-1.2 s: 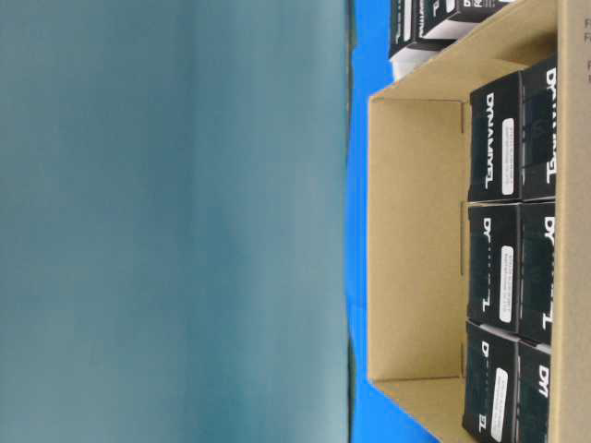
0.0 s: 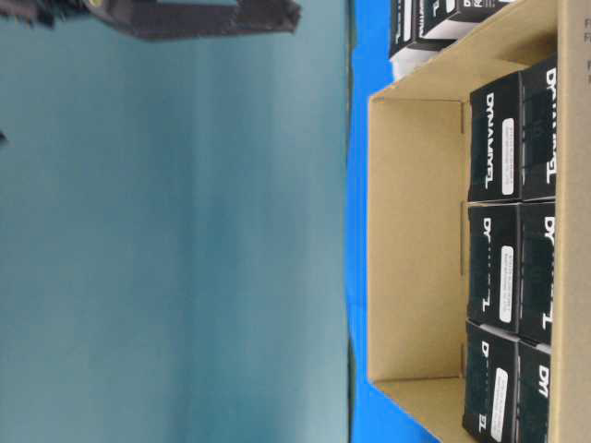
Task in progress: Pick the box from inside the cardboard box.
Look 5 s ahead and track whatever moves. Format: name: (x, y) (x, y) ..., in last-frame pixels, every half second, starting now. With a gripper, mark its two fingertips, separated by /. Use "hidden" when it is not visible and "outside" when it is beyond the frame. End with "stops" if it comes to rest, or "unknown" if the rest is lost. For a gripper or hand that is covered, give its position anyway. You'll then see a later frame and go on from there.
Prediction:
small black Dynamixel box: (517, 139) (517, 139) (517, 139) (517, 139) (517, 139) (512, 141) (505, 142) (499, 144) (489, 146) (486, 147) (482, 149)
black robot gripper: (299, 13)/(294, 24) (379, 61)/(370, 70) (433, 92)/(410, 103) (478, 126)/(437, 136) (517, 138)/(462, 148) (520, 146)/(472, 154) (520, 145)/(472, 153) (522, 143)/(474, 150) stops

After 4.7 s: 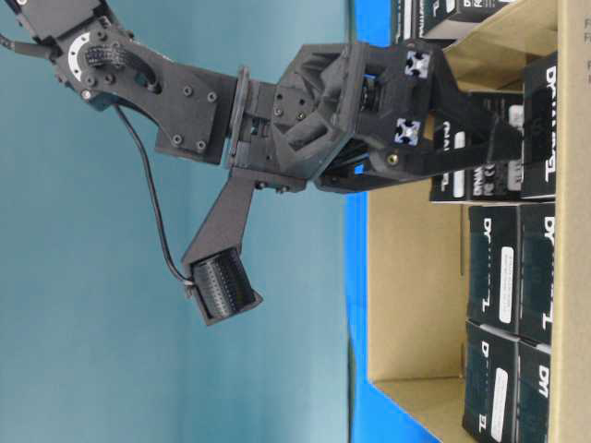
small black Dynamixel box: (485, 148) (481, 150) (297, 86) (227, 17) hidden hidden hidden hidden hidden hidden hidden
black robot gripper: (523, 143)/(477, 150) (523, 139)/(477, 148) (325, 68)/(299, 78) outside outside outside outside outside outside outside outside

